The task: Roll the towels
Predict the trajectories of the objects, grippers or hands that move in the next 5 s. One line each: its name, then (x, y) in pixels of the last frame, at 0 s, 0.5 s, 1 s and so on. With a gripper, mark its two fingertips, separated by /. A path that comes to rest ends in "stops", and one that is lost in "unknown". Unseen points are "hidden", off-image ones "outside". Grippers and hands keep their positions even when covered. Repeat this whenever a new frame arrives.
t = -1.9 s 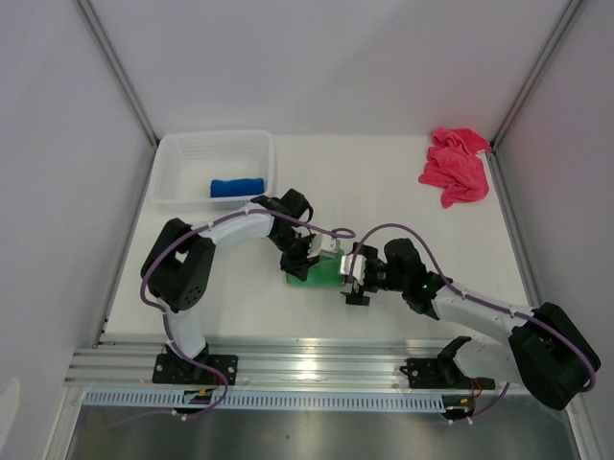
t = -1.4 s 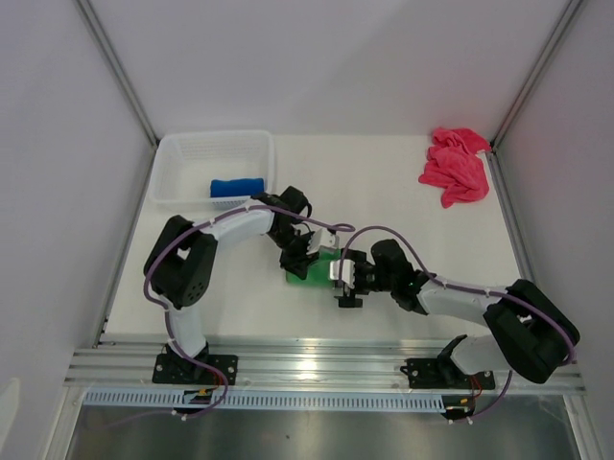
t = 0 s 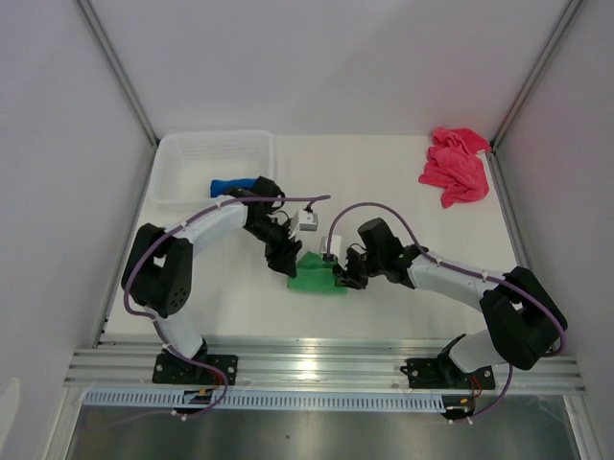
green towel: (317, 275) (321, 277) (318, 285) (320, 287) (323, 282) (323, 281) (323, 281) hidden hidden (327, 275) (325, 272)
robot's left gripper: (296, 262)/(297, 276) (298, 270)/(298, 287) (298, 286)/(298, 286) (301, 280)/(302, 283) (300, 260)/(305, 270) (299, 221)/(300, 254) (328, 264)/(318, 294) (330, 269)/(320, 298) (330, 270)/(321, 293) (328, 274)/(324, 287) (326, 271)/(322, 282)
robot's right gripper: (335, 284)/(336, 279) (336, 285)/(337, 281) (336, 288)/(337, 284) (340, 283)/(341, 281) (343, 278)/(345, 276) (345, 276)/(347, 275) (346, 275)/(348, 273) (346, 274)/(348, 273) (351, 265)/(366, 259) (362, 253)/(378, 248) (363, 254)/(380, 249)

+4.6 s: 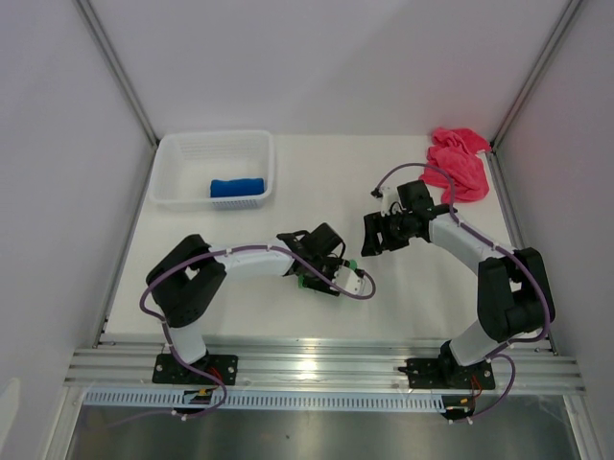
green towel: (327, 275) (324, 271) (320, 266) (316, 267) (309, 285) (305, 282) (293, 237) (264, 189) (212, 159) (192, 168) (188, 183)
robot's left gripper: (328, 274)/(323, 287) (325, 268)/(322, 279) (322, 260)/(318, 270) (314, 265)/(310, 275) (307, 284)/(303, 293) (307, 280)/(303, 289) (303, 253)/(300, 263) (257, 172)/(258, 183) (202, 158)/(204, 168) (179, 164)/(181, 173) (189, 182)/(188, 191)
robot's right gripper: (362, 254)/(379, 249) (363, 253)/(380, 248) (366, 251)/(383, 246) (367, 249)/(384, 244) (367, 247)/(383, 242) (372, 219)/(390, 204) (374, 205)/(398, 180) (366, 203)/(389, 178) (324, 191)/(342, 165) (307, 187)/(325, 162) (307, 186)/(324, 161)

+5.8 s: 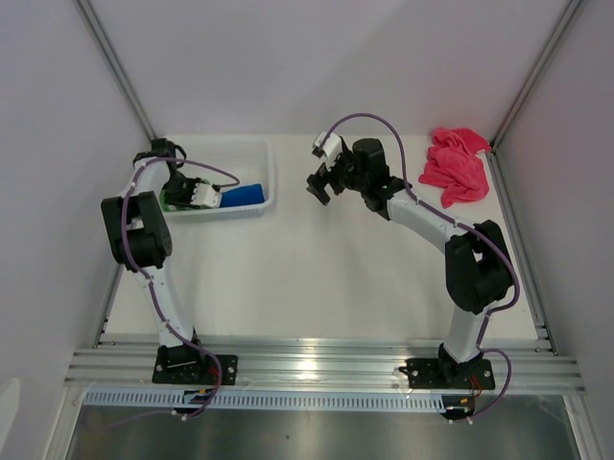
green towel: (186, 196) (186, 188) (183, 177) (180, 197) (180, 198) stops
robot's left gripper: (187, 198)/(184, 207) (183, 183)/(181, 191) (177, 171)/(175, 180) (179, 196)/(177, 204) (178, 193)/(175, 206) (178, 191)/(174, 207) (177, 187)/(173, 203) (176, 183)/(172, 201) (177, 199)/(176, 201) (180, 202)/(180, 204) (183, 203)/(183, 206)
robot's right gripper: (307, 189)/(325, 164) (307, 190)/(325, 165) (307, 190)/(325, 165) (307, 190)/(325, 165) (307, 191)/(324, 166) (308, 194)/(325, 170) (311, 197)/(328, 173) (313, 198)/(330, 174) (313, 197)/(330, 173) (267, 142)/(287, 129) (267, 166)/(280, 166)

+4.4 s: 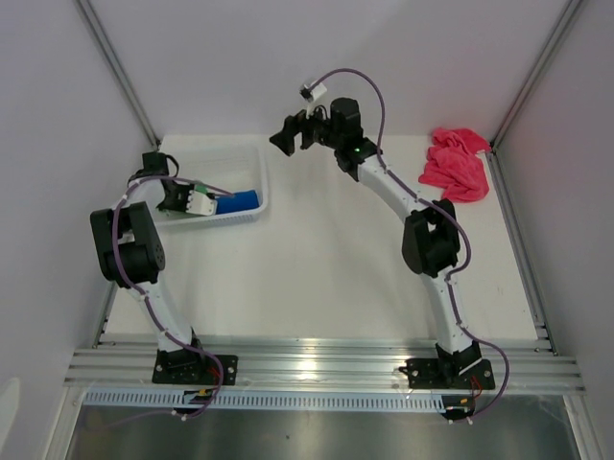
green towel: (183, 199) (184, 198) (185, 198) (187, 197) (190, 191) (195, 179) (223, 163) (235, 179) stops
robot's left gripper: (180, 200)/(179, 203) (183, 203)/(183, 205) (184, 200)/(183, 206) (185, 197)/(184, 204) (188, 195)/(186, 201) (190, 171)/(190, 177) (221, 156)/(221, 162) (235, 180)/(235, 186) (237, 183)/(235, 193) (236, 180)/(234, 197) (237, 176)/(234, 196)
robot's right gripper: (270, 141)/(290, 126) (267, 166)/(281, 166) (263, 172)/(273, 174) (267, 174)/(270, 174) (270, 173)/(272, 174) (271, 172)/(273, 173) (274, 172)/(275, 172) stops

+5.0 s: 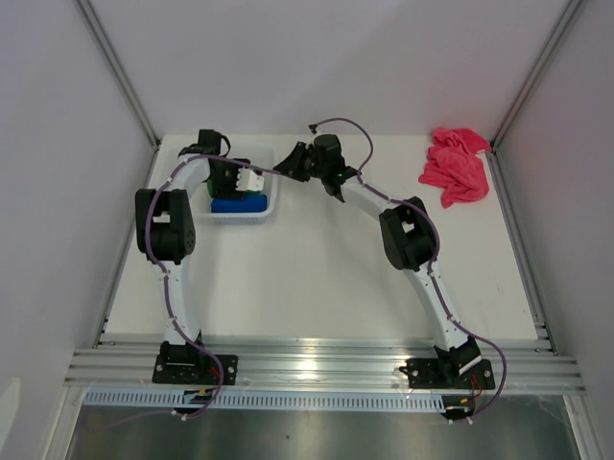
robot's left gripper: (237, 176)/(234, 196) (238, 173)/(235, 194) (238, 171)/(234, 193) (239, 152)/(242, 174) (194, 161)/(195, 162) (201, 187)/(203, 188) (214, 185)/(217, 186) (215, 179)/(221, 184) (188, 166)/(198, 172) (174, 138)/(195, 151) (175, 48)/(213, 64)
robot's right gripper: (276, 171)/(278, 172) (276, 171)/(278, 172) (276, 171)/(278, 172) (276, 171)/(278, 172) (276, 171)/(278, 172) (276, 171)/(278, 172) (276, 171)/(278, 172) (276, 171)/(278, 172) (272, 172)/(290, 179) (277, 159)/(300, 161) (436, 93)/(445, 97)

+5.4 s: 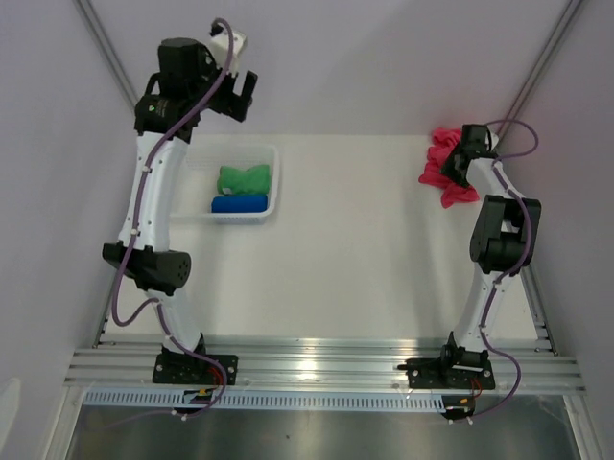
pink towel: (457, 167) (456, 167) (430, 141) (340, 195) (324, 224) (329, 229) (326, 238) (326, 237) (329, 239) (344, 237) (349, 240)
robot's left gripper: (216, 81)/(249, 99) (225, 122)/(256, 138) (229, 121)/(260, 138) (234, 118)/(263, 136) (296, 186)/(310, 206) (303, 230)/(314, 247) (294, 231)/(306, 249) (288, 231)/(302, 247) (286, 247)/(294, 257) (303, 231)/(303, 231) (305, 212)/(312, 221)
robot's right gripper: (446, 174)/(457, 181) (447, 195)/(452, 198) (394, 123)/(394, 123) (380, 107)/(380, 107) (378, 232)/(378, 232) (382, 258)/(382, 258) (364, 282)/(373, 287) (362, 225)/(372, 228) (359, 237)/(359, 237) (385, 254)/(385, 254) (383, 269)/(386, 271)

